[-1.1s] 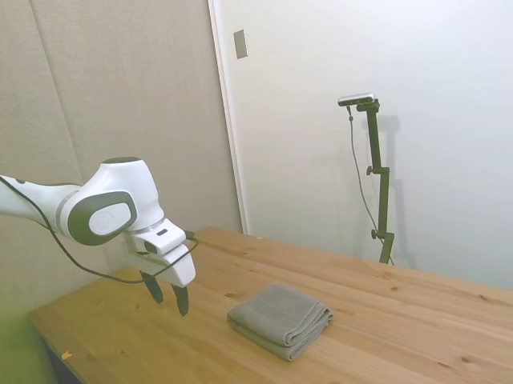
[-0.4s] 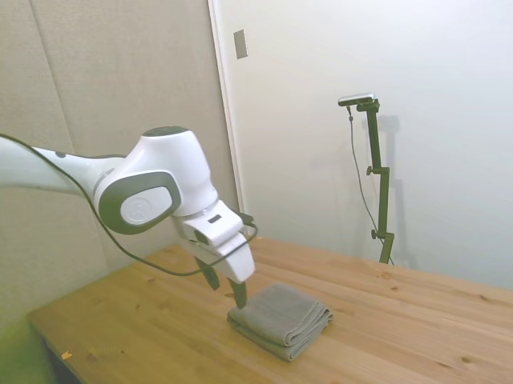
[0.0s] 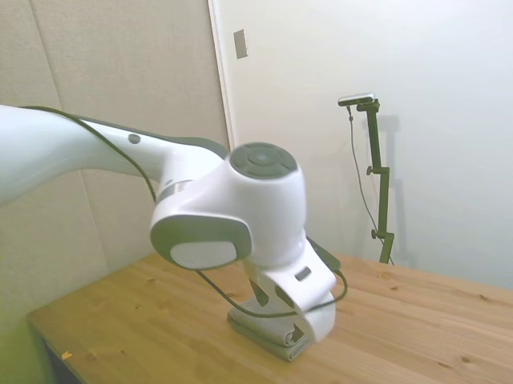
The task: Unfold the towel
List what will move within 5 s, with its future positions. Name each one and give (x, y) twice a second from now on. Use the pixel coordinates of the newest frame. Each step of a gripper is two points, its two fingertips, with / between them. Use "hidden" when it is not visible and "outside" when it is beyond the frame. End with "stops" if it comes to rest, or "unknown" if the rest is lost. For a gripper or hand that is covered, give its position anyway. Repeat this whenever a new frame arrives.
gray towel: (280, 319) (280, 319) (280, 319) (280, 319) (280, 319) (280, 319) (280, 319) (280, 319) (277, 317) (271, 312) (262, 305)
gripper: (298, 338)/(267, 304) (311, 352)/(282, 316) (298, 348)/(272, 313) (290, 351)/(266, 318) (288, 351)/(264, 318) (295, 348)/(271, 316) (294, 341)/(275, 317) (288, 333)/(279, 322) (285, 321)/(285, 321) (261, 275)/(261, 275) (226, 260)/(226, 260)

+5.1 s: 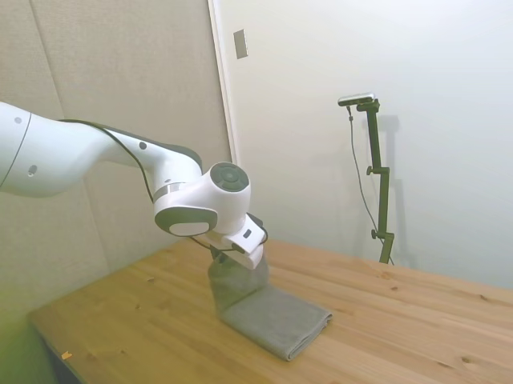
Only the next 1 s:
gray towel: (261, 305) (256, 307) (252, 310)
gripper: (222, 260)/(222, 260) (199, 273)/(199, 273) (195, 271)/(195, 271)

